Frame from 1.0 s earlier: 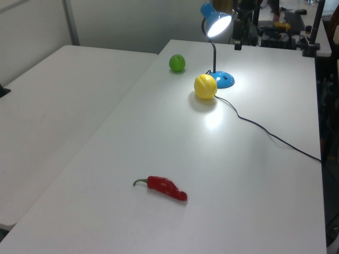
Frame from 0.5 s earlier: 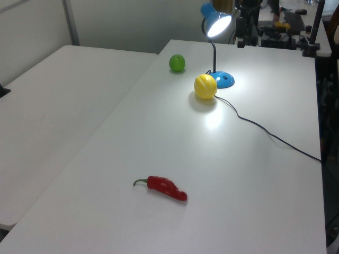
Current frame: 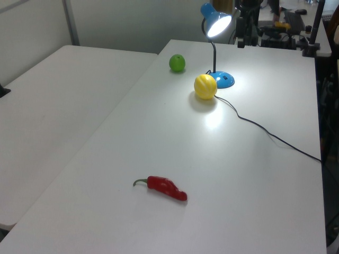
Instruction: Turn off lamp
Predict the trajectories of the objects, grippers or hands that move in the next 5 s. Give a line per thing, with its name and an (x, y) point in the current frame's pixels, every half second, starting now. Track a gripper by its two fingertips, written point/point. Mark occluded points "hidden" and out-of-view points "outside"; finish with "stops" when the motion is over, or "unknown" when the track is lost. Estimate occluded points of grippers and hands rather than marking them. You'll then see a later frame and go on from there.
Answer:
gripper: (248, 36)/(241, 48) (247, 40)/(242, 49) (244, 46)/(244, 46) (244, 46)/(244, 47) (243, 52)/(243, 52) (246, 64)/(246, 64) (246, 74)/(246, 75) (241, 80)/(241, 81) (236, 82)/(236, 82) (231, 76)/(231, 76) (227, 76)/(227, 76)

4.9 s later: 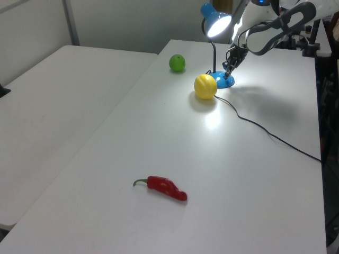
gripper: (227, 76)/(227, 76) (226, 79)/(226, 79) (226, 79)/(226, 79) (227, 80)/(226, 80) (227, 80)/(226, 80) (228, 84)/(228, 84) (228, 82)/(228, 82) (227, 69)/(227, 69) (227, 52)/(227, 53) (238, 47)/(238, 47) (241, 39)/(239, 45)

